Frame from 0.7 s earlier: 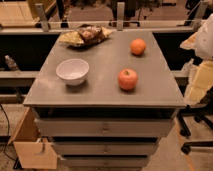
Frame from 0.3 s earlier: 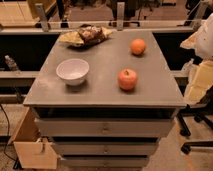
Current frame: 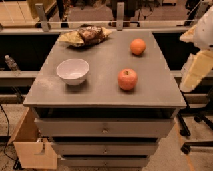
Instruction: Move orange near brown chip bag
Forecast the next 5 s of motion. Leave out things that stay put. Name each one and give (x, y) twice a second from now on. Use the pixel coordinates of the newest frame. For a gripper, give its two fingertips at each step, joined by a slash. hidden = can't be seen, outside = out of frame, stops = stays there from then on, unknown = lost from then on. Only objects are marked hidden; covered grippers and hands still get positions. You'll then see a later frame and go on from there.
orange: (138, 47) (138, 47) (138, 47) (138, 47) (138, 47) (138, 47) (138, 47) (138, 47) (138, 46) (137, 44) (137, 40)
robot gripper: (184, 89)/(181, 39) (172, 69)/(176, 30) (162, 60)/(172, 27) (155, 58)/(167, 28) (147, 55)/(162, 29) (140, 53)/(156, 29) (135, 53)/(150, 32) (131, 54)/(145, 36) (132, 52)/(140, 39) (132, 49)/(138, 39) (132, 46)/(138, 35)

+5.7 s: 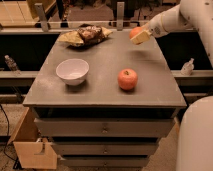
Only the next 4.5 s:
orange: (137, 35) (121, 38) (105, 40) (100, 39) (98, 39) (98, 40) (97, 41) (97, 41) stops
robot gripper: (132, 41)/(138, 30) (117, 43)/(122, 32) (101, 46)/(106, 34) (95, 45)/(101, 33) (93, 45)/(99, 34) (93, 46)/(99, 34) (92, 47)/(99, 34) (90, 50)/(99, 33) (89, 52)/(100, 31) (93, 51)/(102, 30)

